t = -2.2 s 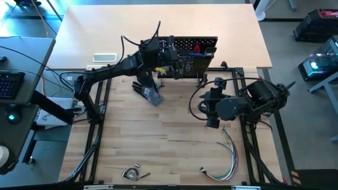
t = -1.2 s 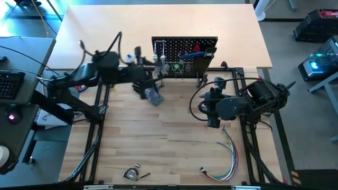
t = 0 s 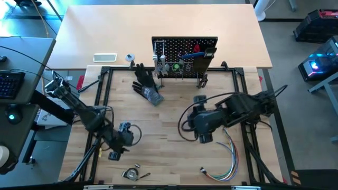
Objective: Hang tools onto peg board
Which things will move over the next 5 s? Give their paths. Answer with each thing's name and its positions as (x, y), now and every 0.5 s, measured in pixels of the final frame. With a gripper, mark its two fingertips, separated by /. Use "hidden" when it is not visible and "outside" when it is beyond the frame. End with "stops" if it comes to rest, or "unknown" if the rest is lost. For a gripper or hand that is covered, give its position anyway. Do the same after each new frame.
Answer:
slim metal socket: (124, 174) (124, 174) (124, 174) (124, 174) (124, 174) (124, 174) (124, 173) hidden hidden (136, 113) (146, 103)
robot's left gripper: (132, 142)/(129, 150) (132, 161)/(131, 168) (125, 167)/(123, 174) (121, 169)/(119, 175) (124, 169)/(122, 176) (127, 167)/(125, 176) (127, 170)/(126, 175) (123, 162)/(122, 165) (131, 135)/(132, 138) (137, 110)/(138, 114) (147, 100)/(148, 104)
robot's right gripper: (191, 124)/(190, 116) (185, 132)/(183, 125) (177, 142)/(174, 135) (170, 147)/(168, 140) (167, 147)/(165, 140) (167, 147)/(165, 141) (167, 147)/(165, 141) (169, 146)/(167, 140) (172, 150)/(170, 143) (173, 154)/(170, 148) (174, 151)/(170, 145)

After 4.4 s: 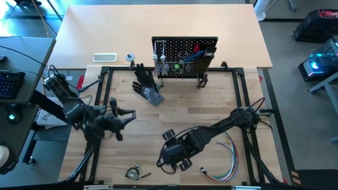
slim metal socket: (134, 115) (144, 105) (153, 95) (163, 86) (178, 72) (192, 56) (198, 47) (197, 45) (195, 50) hidden (174, 100)
robot's left gripper: (135, 112)/(136, 116) (146, 102)/(147, 106) (151, 92)/(152, 96) (165, 83)/(166, 88) (180, 69)/(180, 74) (192, 52)/(193, 56) (198, 43)/(199, 48) (197, 42)/(199, 46) (194, 50)/(195, 54) (173, 69)/(173, 74) (177, 100)/(176, 104)
robot's right gripper: (172, 156)/(168, 150) (174, 154)/(170, 148) (185, 138)/(180, 131) (199, 127)/(195, 120) (214, 117)/(210, 109) (221, 113)/(217, 104) (222, 113)/(217, 104) (218, 115)/(214, 106) (214, 115)/(210, 107) (212, 120)/(209, 113) (196, 110)/(196, 104)

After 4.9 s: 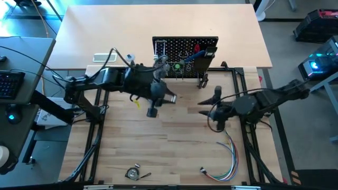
slim metal socket: (174, 99) (177, 107) (179, 111) (179, 112) (180, 112) (191, 100) (210, 81) (221, 45) (219, 39) (213, 40) (208, 41)
robot's left gripper: (176, 95)/(175, 99) (179, 105)/(178, 109) (180, 109)/(179, 113) (182, 111)/(180, 115) (182, 110)/(181, 114) (180, 103)/(178, 110) (170, 101)/(168, 108) (162, 108)/(161, 115) (163, 119)/(161, 125) (154, 116)/(153, 123) (148, 114)/(147, 120)
robot's right gripper: (199, 112)/(199, 105) (188, 115)/(188, 110) (180, 117)/(181, 113) (177, 111)/(178, 108) (178, 110)/(178, 108) (183, 110)/(183, 108) (208, 82)/(210, 80) (221, 45)/(223, 43) (212, 28)/(213, 26) (206, 34)/(207, 33) (206, 40)/(207, 38)

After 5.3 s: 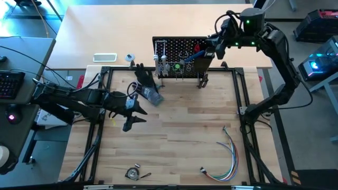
robot's left gripper: (147, 114)/(146, 120) (145, 114)/(144, 121) (131, 121)/(129, 127) (134, 144)/(133, 150) (130, 151)/(128, 157) (131, 149)/(129, 156) (132, 150)/(131, 156) (132, 152)/(130, 158) (135, 155)/(133, 161) (138, 159)/(136, 165) (139, 160)/(136, 166)
robot's right gripper: (206, 41)/(207, 38) (205, 42)/(207, 37) (217, 29)/(220, 24) (223, 44)/(225, 37) (217, 73)/(216, 66) (204, 112)/(201, 105) (186, 133)/(183, 127) (173, 144)/(170, 140) (167, 149)/(164, 144) stops

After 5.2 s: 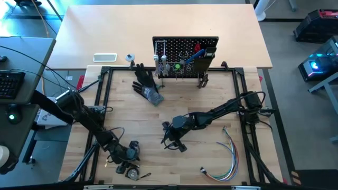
robot's left gripper: (139, 161)/(137, 167) (142, 157)/(140, 163) (147, 148)/(146, 150) (155, 134)/(155, 136) (160, 126)/(161, 127) (163, 124)/(163, 125) (166, 120)/(167, 121) (169, 117)/(170, 118) (171, 115)/(171, 116) stops
robot's right gripper: (164, 148)/(161, 143) (164, 148)/(161, 144) (164, 148)/(161, 143) (163, 140)/(161, 135) (162, 129)/(162, 124) (163, 127)/(164, 122) (166, 122)/(168, 118) (165, 119)/(168, 114) (165, 116)/(168, 112) stops

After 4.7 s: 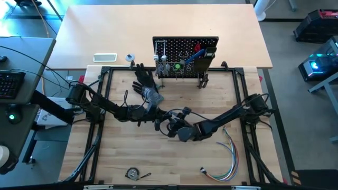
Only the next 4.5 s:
short metal socket: hidden hidden hidden (177, 109) (195, 81) (214, 45) hidden hidden (207, 44) hidden
robot's left gripper: (172, 115)/(172, 117) (172, 114)/(172, 117) (172, 112)/(172, 117) (171, 107)/(171, 114) (168, 115)/(168, 122) stops
robot's right gripper: (166, 114)/(168, 111) (167, 115)/(169, 112) (170, 113)/(172, 110) (175, 110)/(177, 106) (189, 86)/(192, 82) (212, 46)/(216, 42) (209, 32)/(212, 28) (206, 37)/(208, 33) (206, 40)/(208, 36) (205, 41)/(209, 36)

